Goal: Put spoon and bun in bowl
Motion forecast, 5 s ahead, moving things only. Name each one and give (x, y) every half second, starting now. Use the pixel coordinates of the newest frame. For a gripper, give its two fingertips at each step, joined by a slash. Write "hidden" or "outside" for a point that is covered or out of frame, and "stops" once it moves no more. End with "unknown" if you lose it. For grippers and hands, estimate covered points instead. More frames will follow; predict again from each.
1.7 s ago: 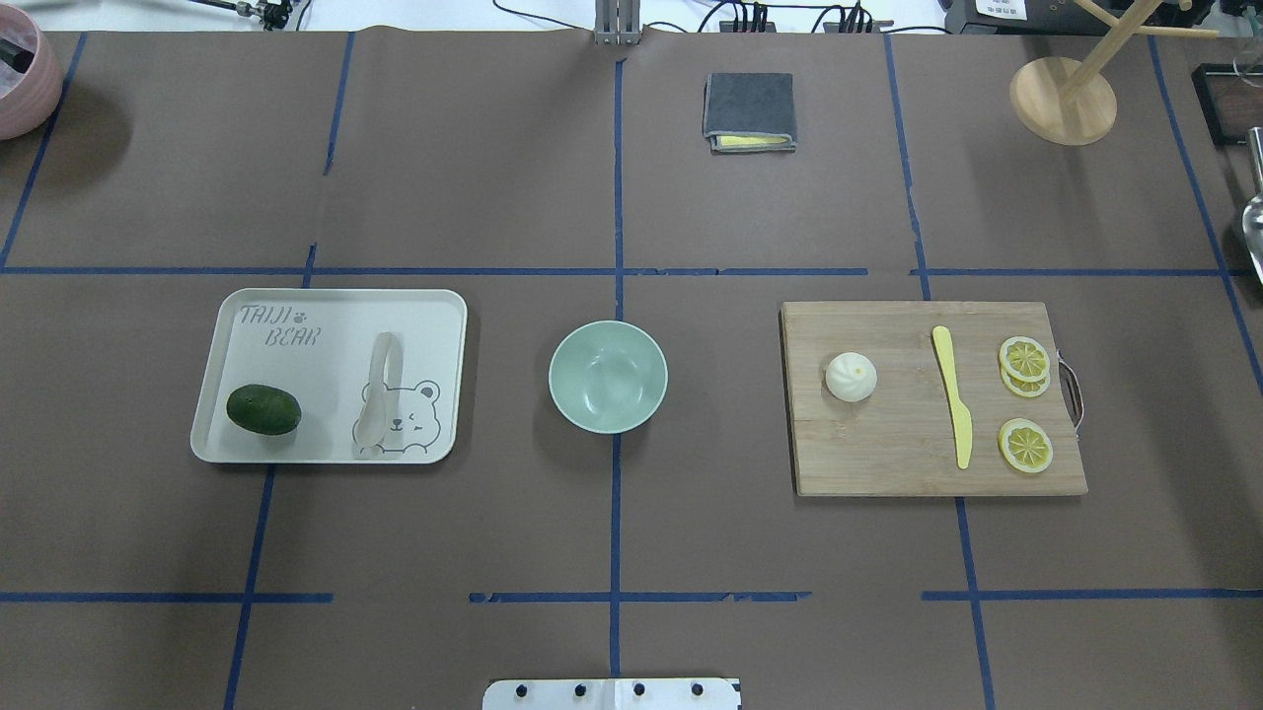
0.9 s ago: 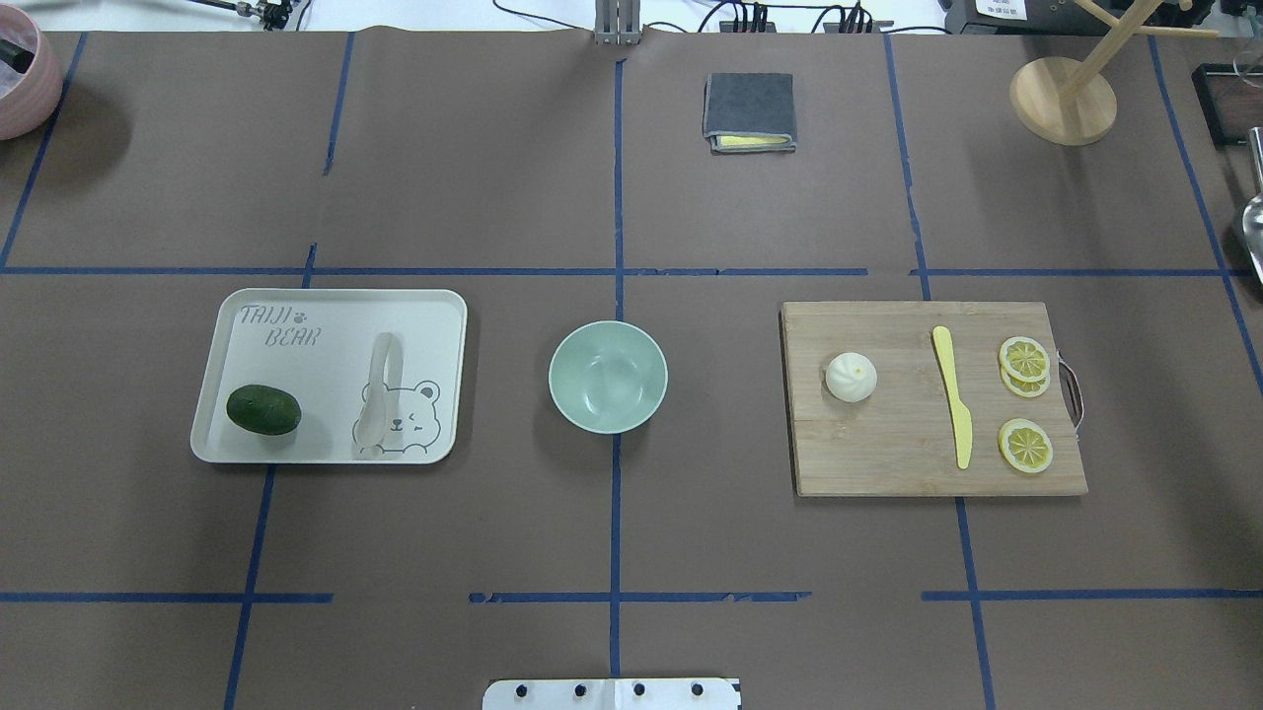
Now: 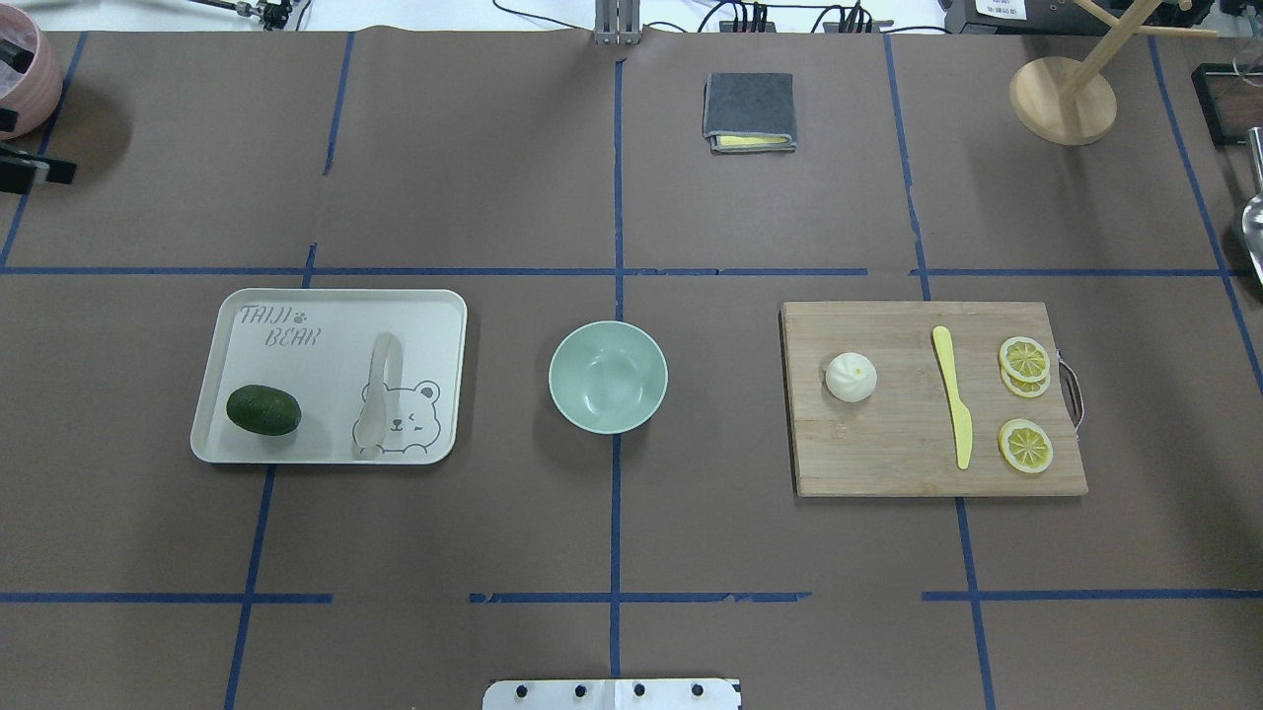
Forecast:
white ceramic spoon: (375, 396) (375, 396) (375, 396) (375, 396) (375, 396) (375, 396) (376, 394) (398, 381) (462, 350) (533, 319) (584, 339)
robot's left gripper: (82, 136)/(137, 180) (212, 212)/(277, 239) (311, 292)/(380, 297) (349, 344)/(411, 347) (354, 353)/(410, 354) (362, 360)/(408, 361) (372, 361)/(400, 361) (386, 357)/(399, 357) (447, 325)/(460, 321) (533, 294)/(544, 286) (572, 323)/(583, 314)

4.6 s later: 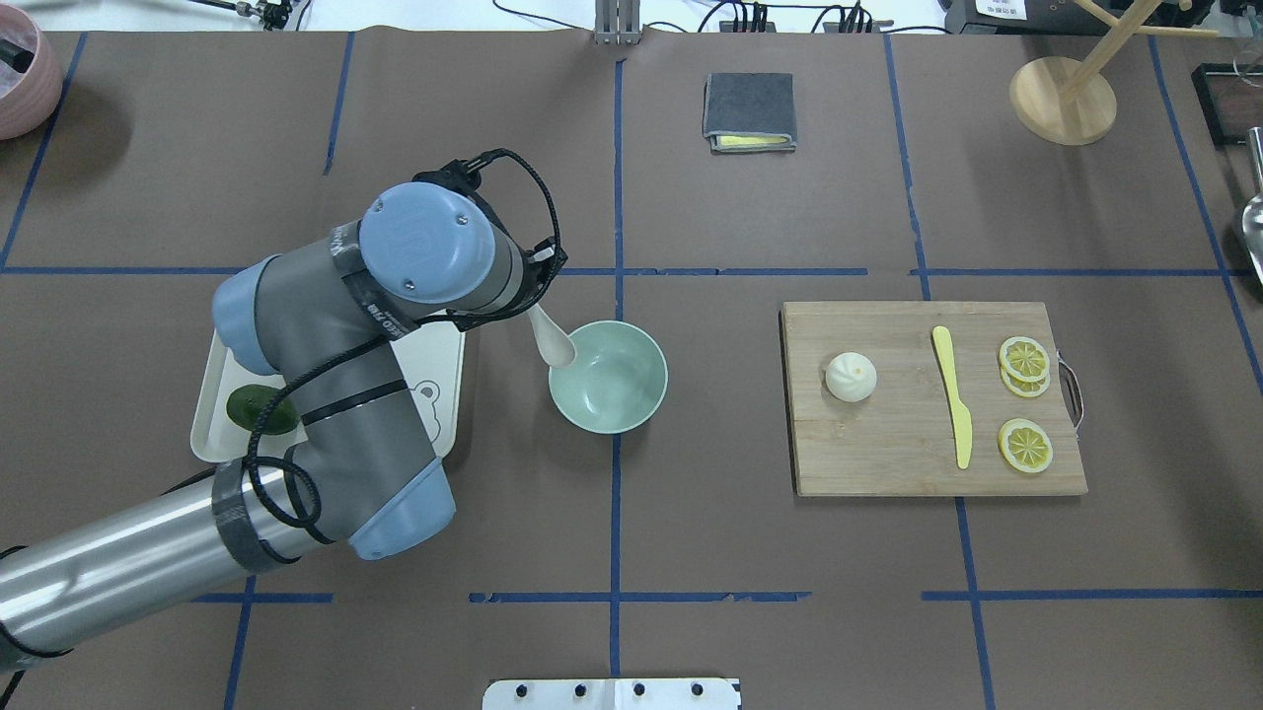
white ceramic spoon: (541, 316) (591, 343) (598, 359) stops
robot's left gripper: (542, 296)/(554, 288) (574, 326)/(585, 318) (576, 336)/(587, 328) (568, 340)/(594, 325) (463, 315)/(542, 314) (263, 201)/(345, 229) outside/(22, 179) outside outside stops
robot's right gripper: outside outside outside outside outside outside (1175, 248)/(1247, 228) (1027, 280)/(1103, 266) (909, 341)/(984, 324) (842, 352)/(913, 333) (832, 371)/(897, 352)

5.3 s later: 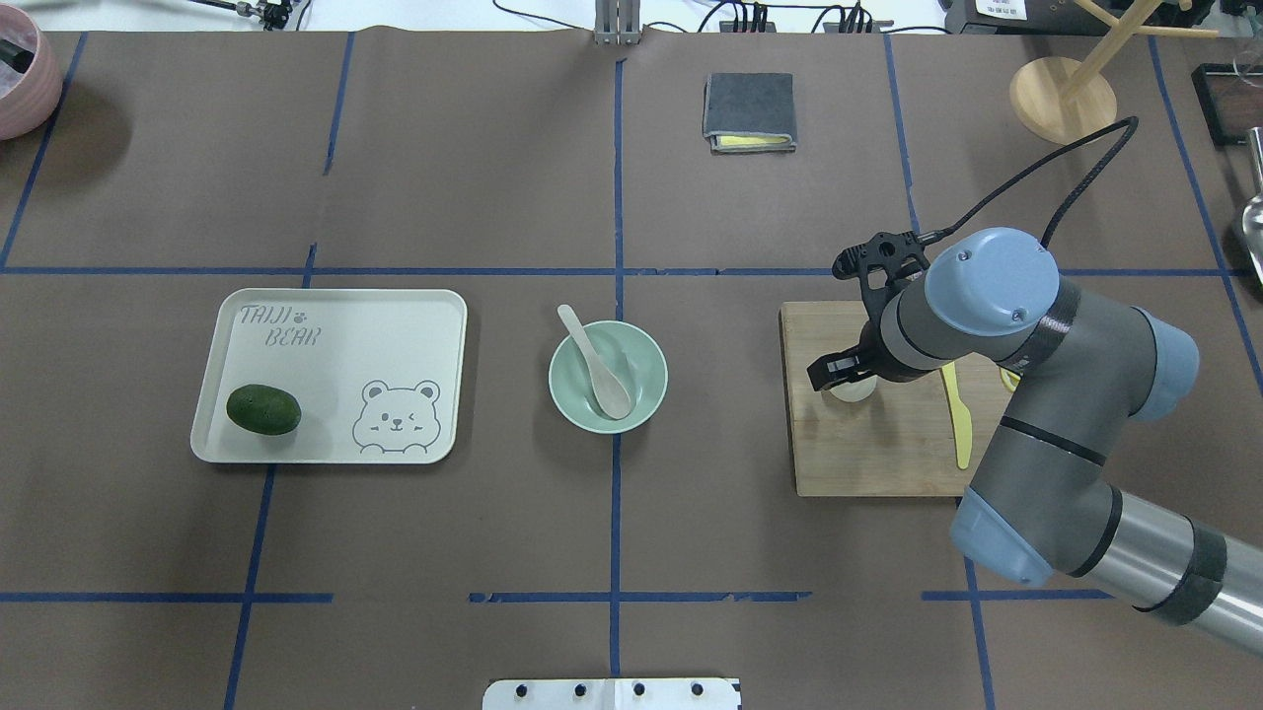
white steamed bun: (851, 377) (849, 376) (772, 370) (658, 369) (616, 391) stops
robot's right gripper: (830, 379)/(892, 361) (846, 374)/(863, 369) (795, 359)/(803, 358) (650, 360)/(656, 360) (613, 382)/(619, 382) (594, 383)/(625, 382) (610, 328)/(686, 325) (815, 226)/(893, 211) (1114, 196)/(1193, 168) outside outside

